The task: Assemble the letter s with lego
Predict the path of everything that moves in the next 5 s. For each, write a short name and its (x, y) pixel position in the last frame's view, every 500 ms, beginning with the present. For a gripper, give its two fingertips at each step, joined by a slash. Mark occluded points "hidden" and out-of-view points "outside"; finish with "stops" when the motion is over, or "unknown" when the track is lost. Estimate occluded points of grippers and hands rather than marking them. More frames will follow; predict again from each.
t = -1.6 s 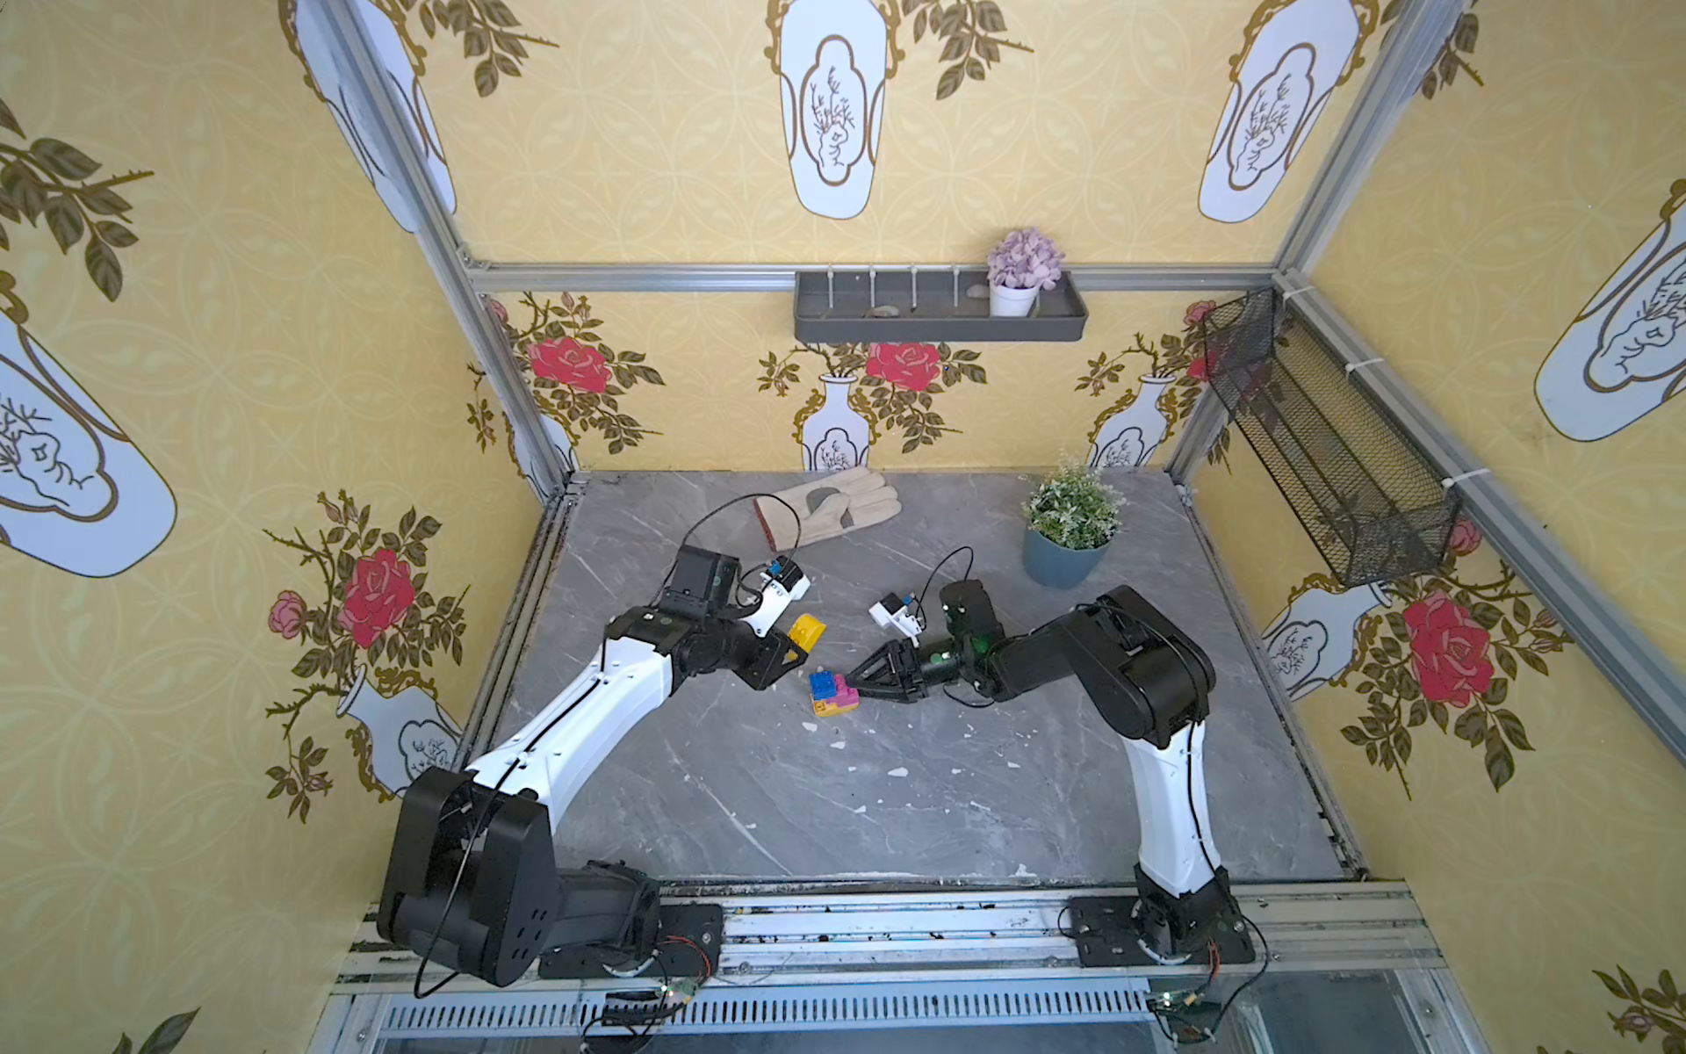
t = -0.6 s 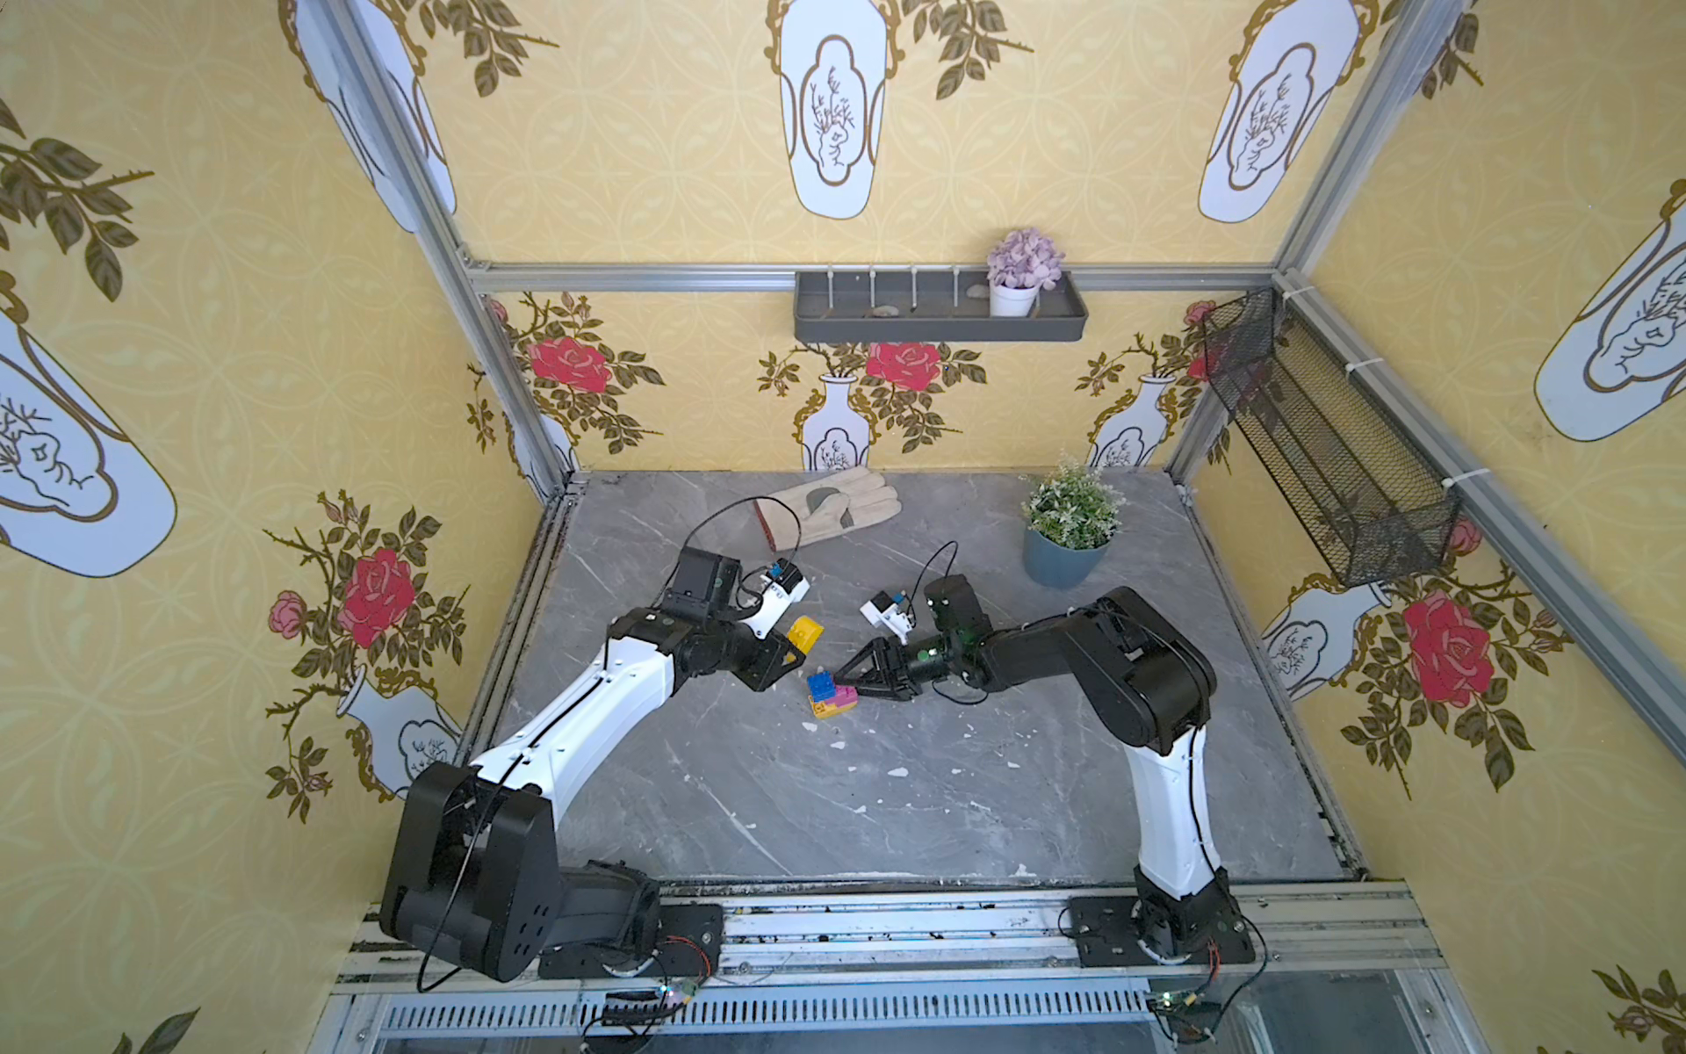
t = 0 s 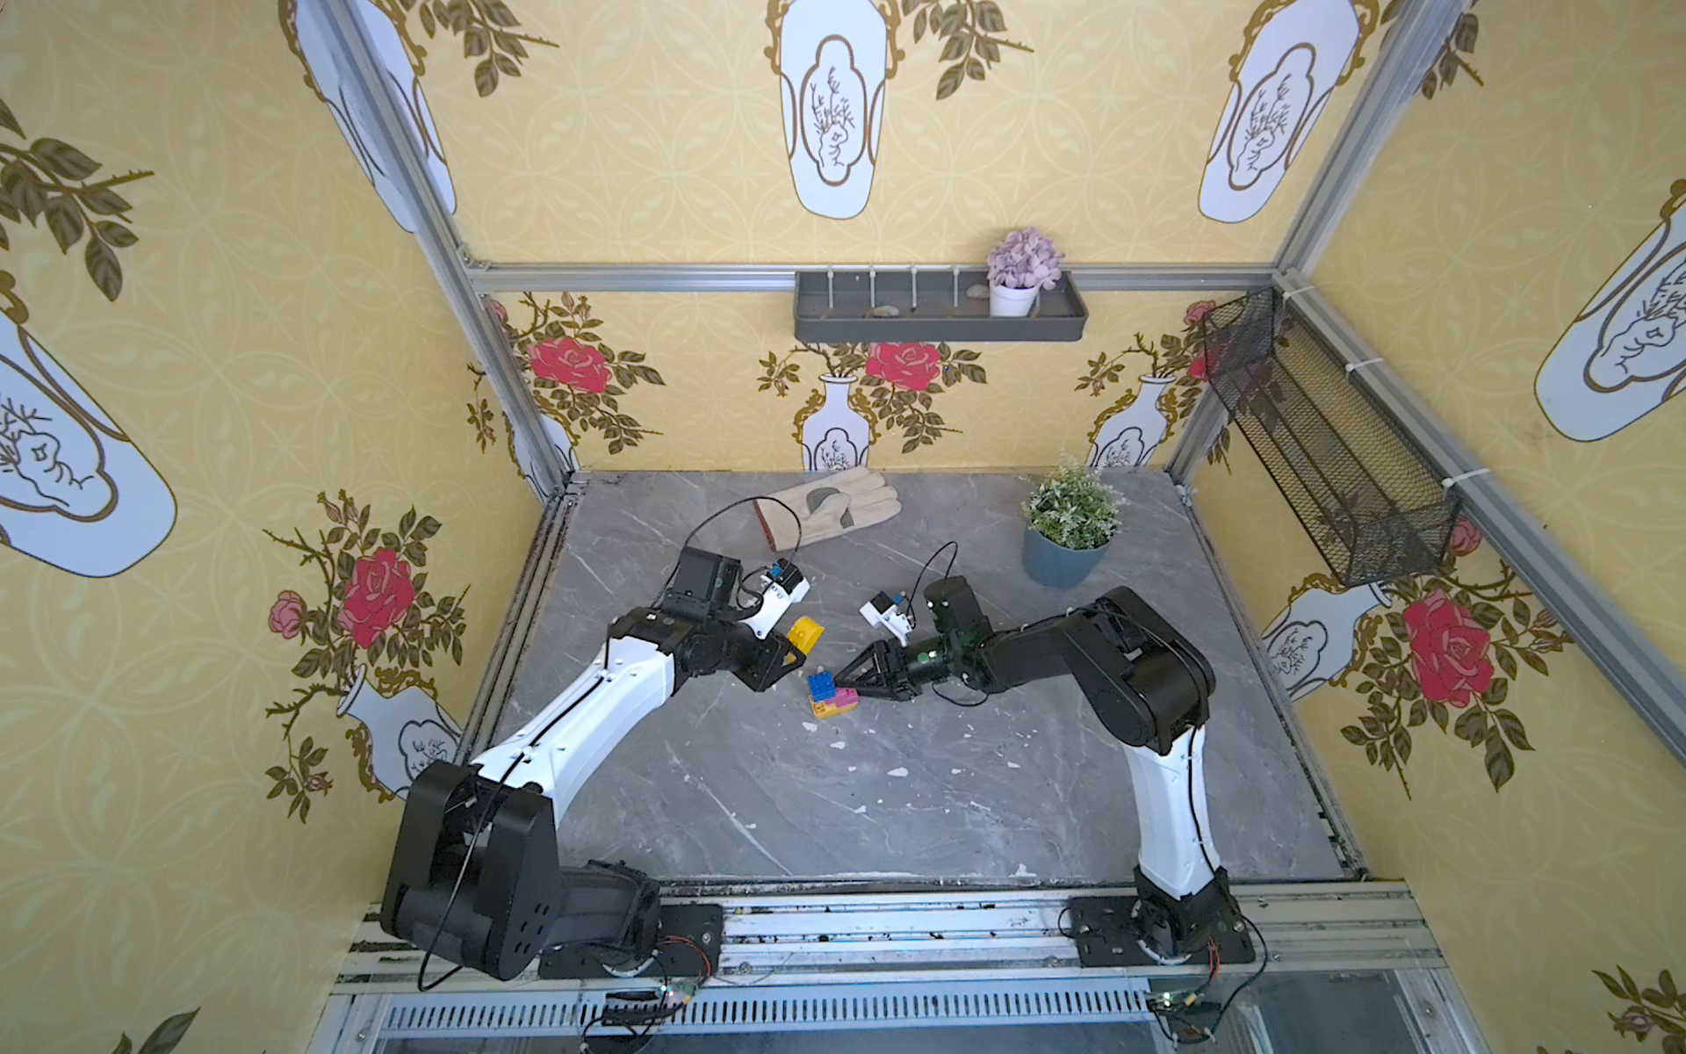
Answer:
yellow lego brick: (801, 638) (815, 656) (830, 675) (803, 671) hidden hidden hidden (775, 680) (797, 635) (824, 656) (828, 669)
left gripper: (788, 632)/(806, 653) (801, 651)/(817, 672) (814, 669)/(827, 690) (790, 666)/(803, 687) (775, 675)/(787, 694) (768, 692)/(777, 709) (767, 686)/(777, 702) (767, 675)/(780, 690) (786, 630)/(804, 651) (814, 649)/(828, 670) (818, 661)/(831, 680)

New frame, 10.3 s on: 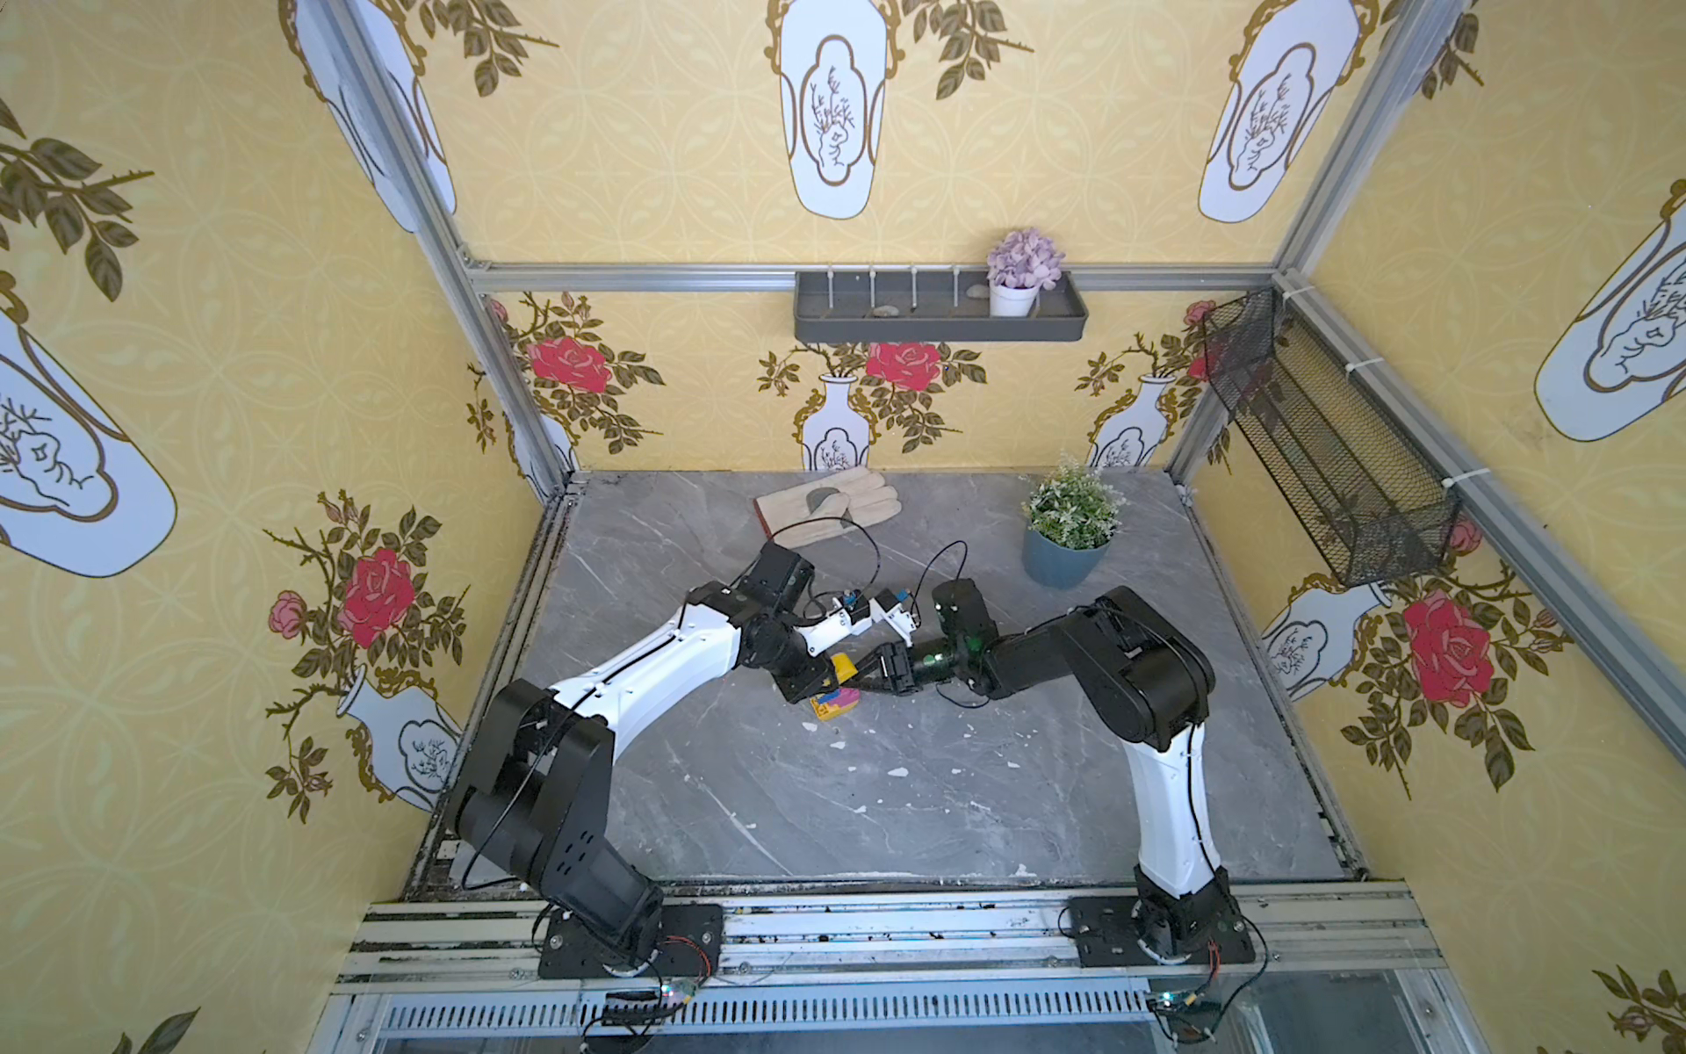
left gripper: (825, 664)/(838, 685) (826, 664)/(840, 685) (828, 664)/(841, 685) (830, 664)/(843, 685) (830, 664)/(843, 685) (830, 664)/(843, 685) (827, 661)/(843, 685) (816, 668)/(832, 689) (801, 663)/(815, 680) (788, 651)/(805, 665) (778, 663)/(799, 676)
right gripper: (843, 680)/(853, 688) (845, 678)/(855, 687) (846, 676)/(857, 686) (848, 675)/(859, 685) (848, 675)/(859, 685) (848, 675)/(859, 685) (848, 675)/(859, 685) (848, 672)/(859, 685) (848, 668)/(857, 683) (852, 658)/(860, 670) (878, 656)/(883, 667)

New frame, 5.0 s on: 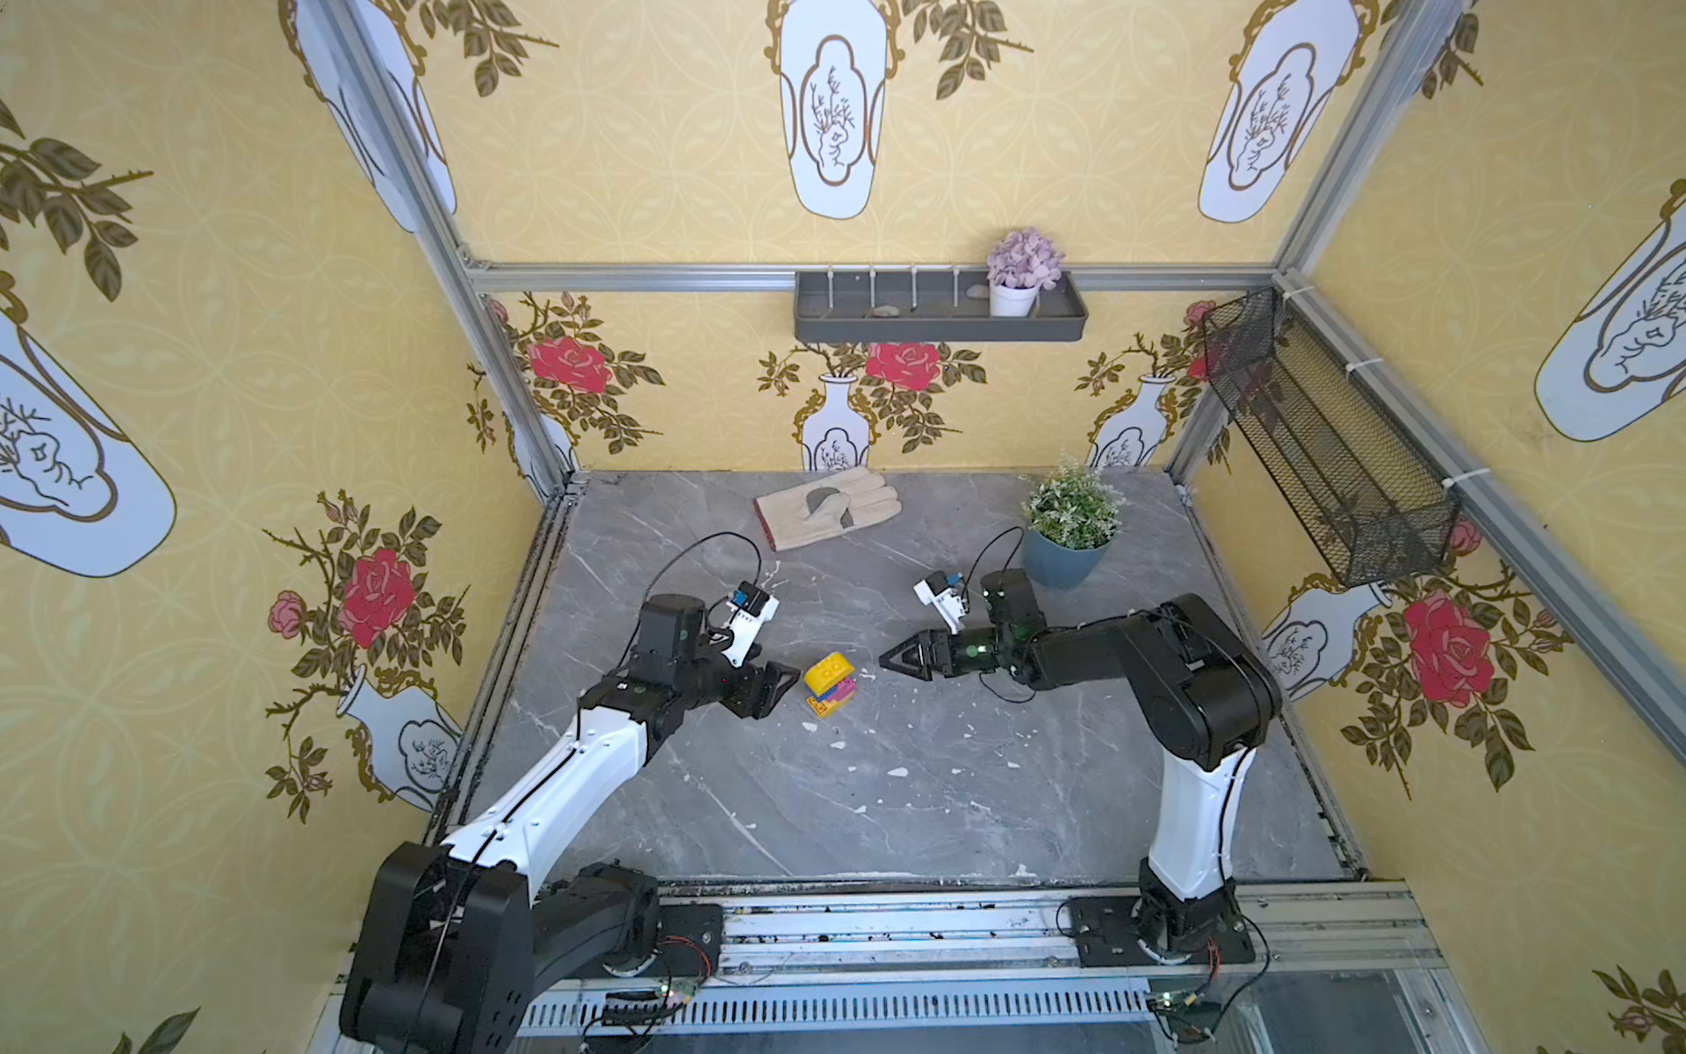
right gripper: (880, 656)/(885, 667) (878, 641)/(867, 674) (841, 640)/(844, 686) (836, 655)/(838, 707) (839, 664)/(841, 713) (838, 675)/(838, 719) (833, 685)/(833, 711) (830, 688)/(830, 704) (842, 690)/(840, 708) (859, 696)/(853, 715) (866, 695)/(859, 712)

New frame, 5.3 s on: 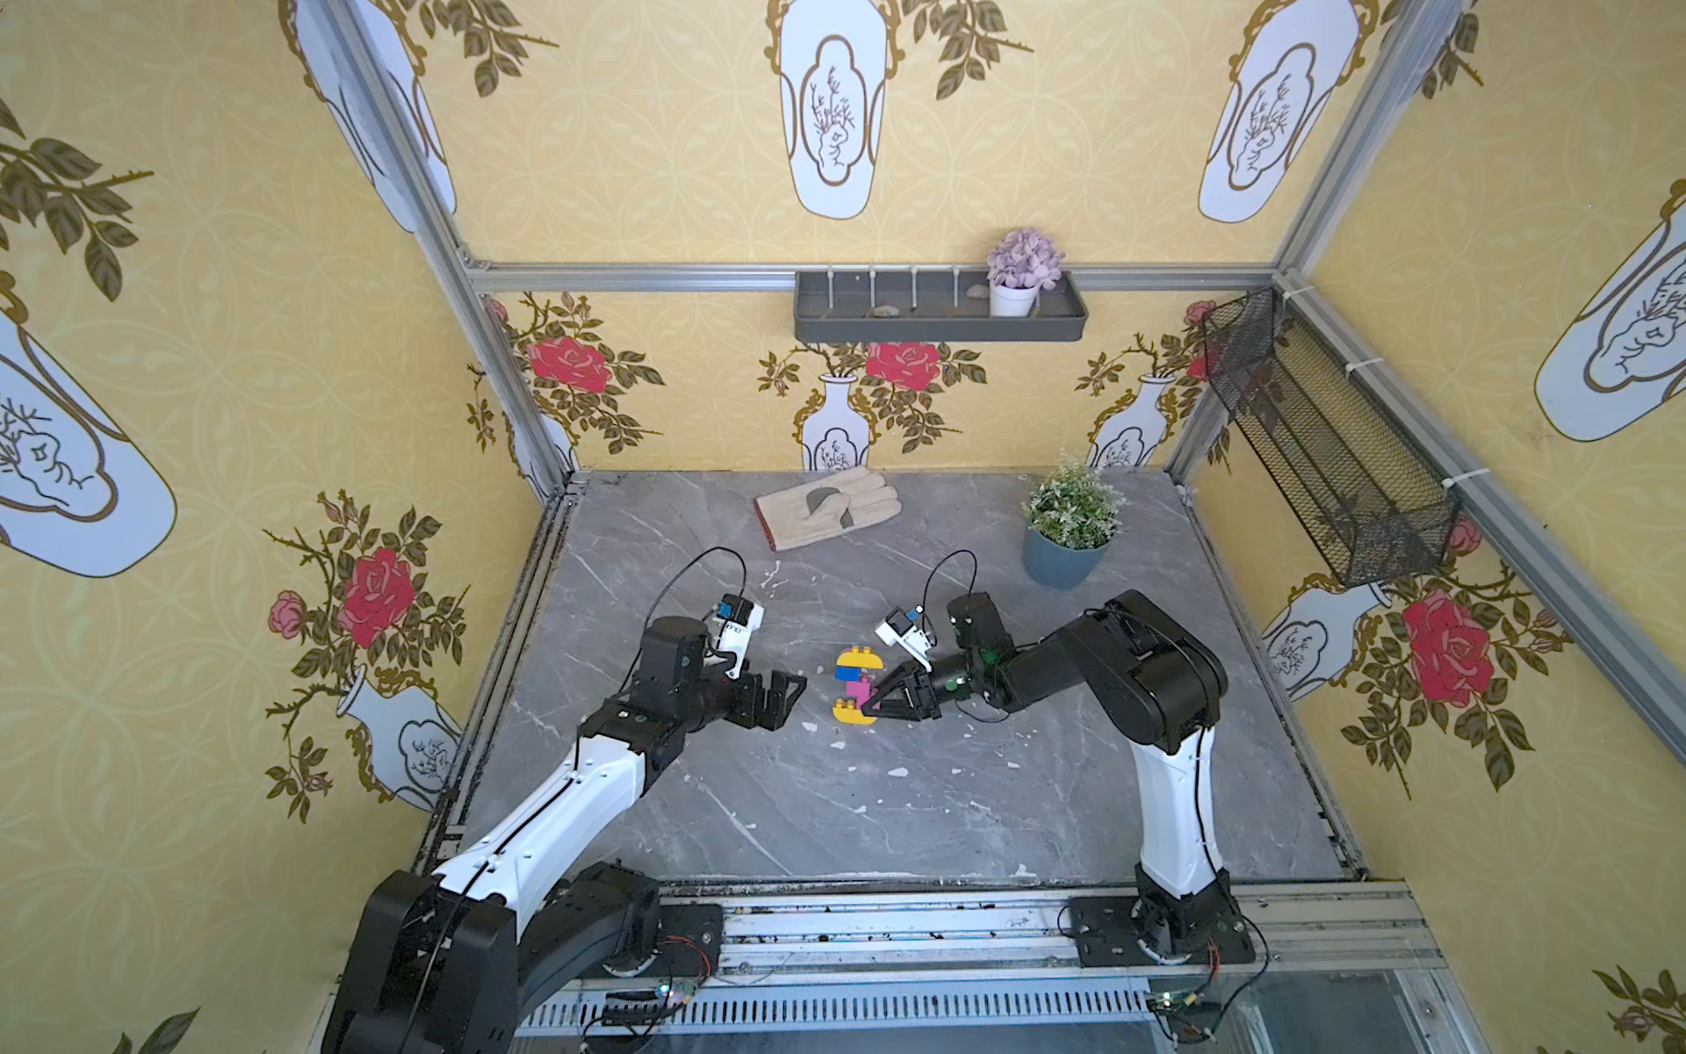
blue, pink and yellow lego stack: (856, 698) (853, 689) (852, 682) (858, 680) (865, 680) (869, 681) (873, 682) (876, 683) (882, 685) stops
right gripper: (867, 693)/(861, 709) (865, 687)/(860, 702) (864, 682)/(860, 696) (867, 681)/(866, 695) (873, 680)/(873, 693) (875, 680)/(878, 693) (878, 679)/(883, 693) (881, 678)/(888, 694) (885, 678)/(901, 698) (882, 670)/(915, 692) (888, 657)/(912, 671)

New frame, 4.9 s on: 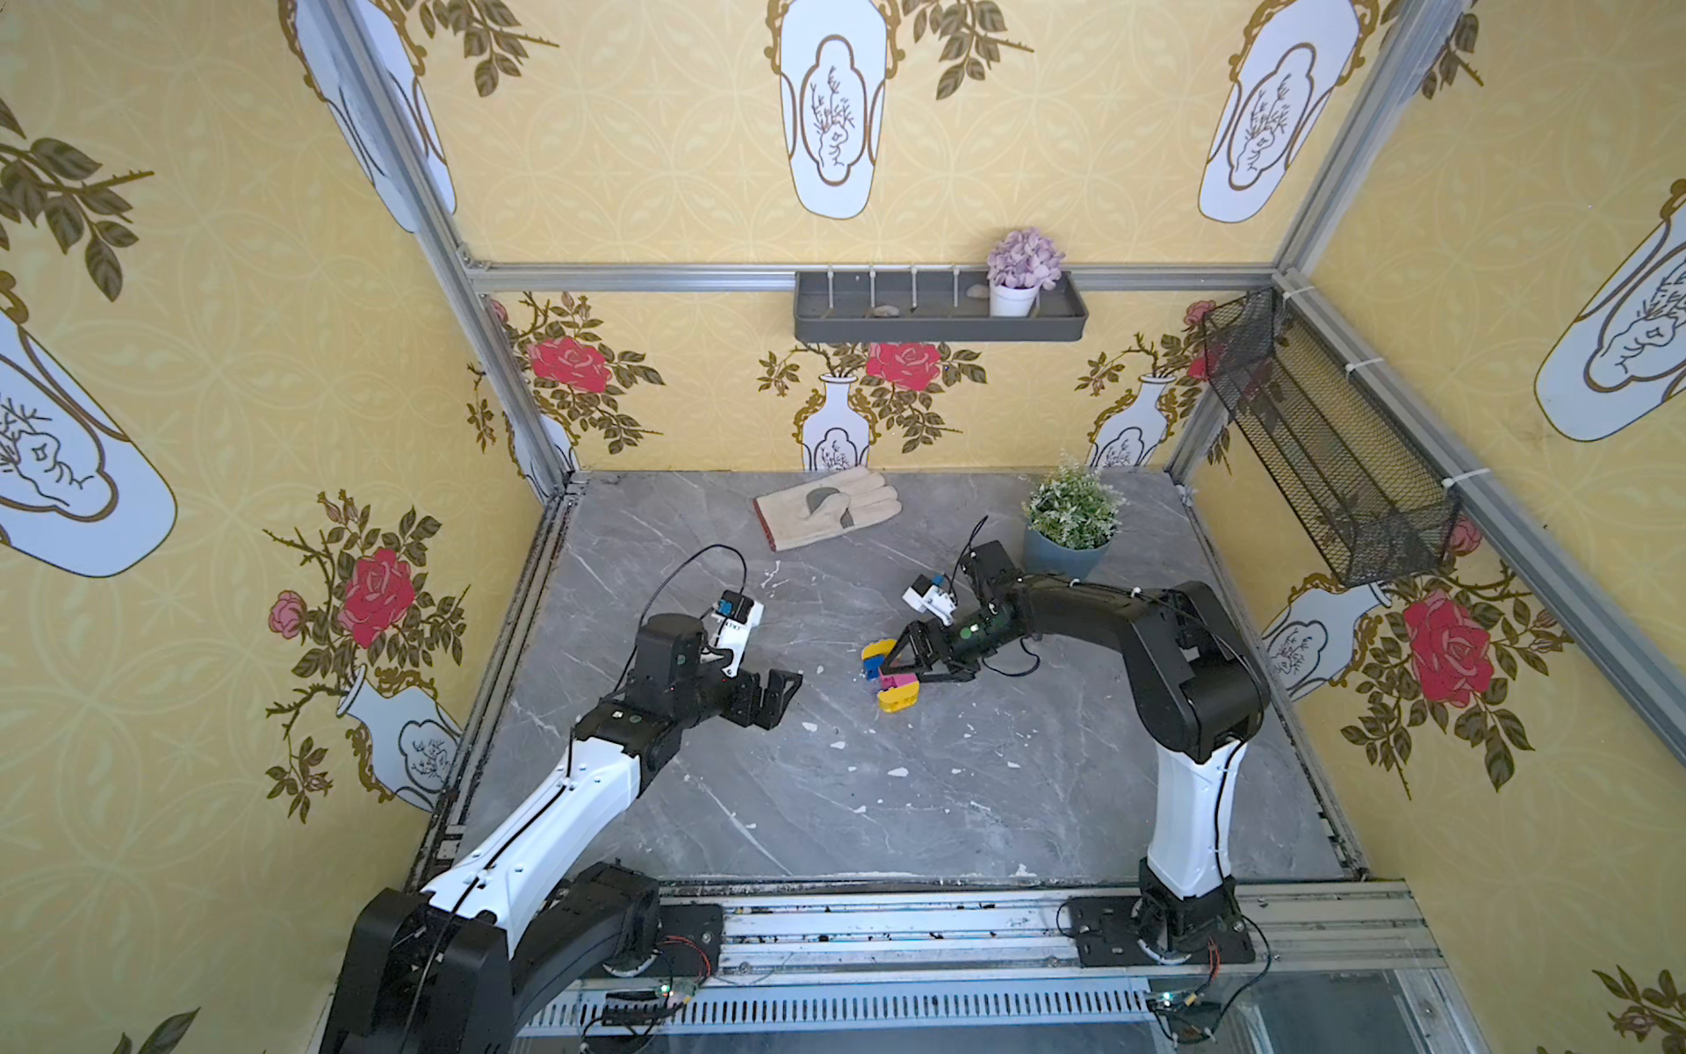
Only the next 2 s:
left gripper: (780, 669)/(804, 677) (770, 652)/(795, 656) (730, 631)/(754, 624) (679, 632)/(704, 620) (666, 638)/(698, 627)
right gripper: (882, 664)/(917, 680) (958, 628)/(970, 649) (1069, 618)/(1084, 658) (1096, 637)/(1103, 683) (1093, 640)/(1099, 688)

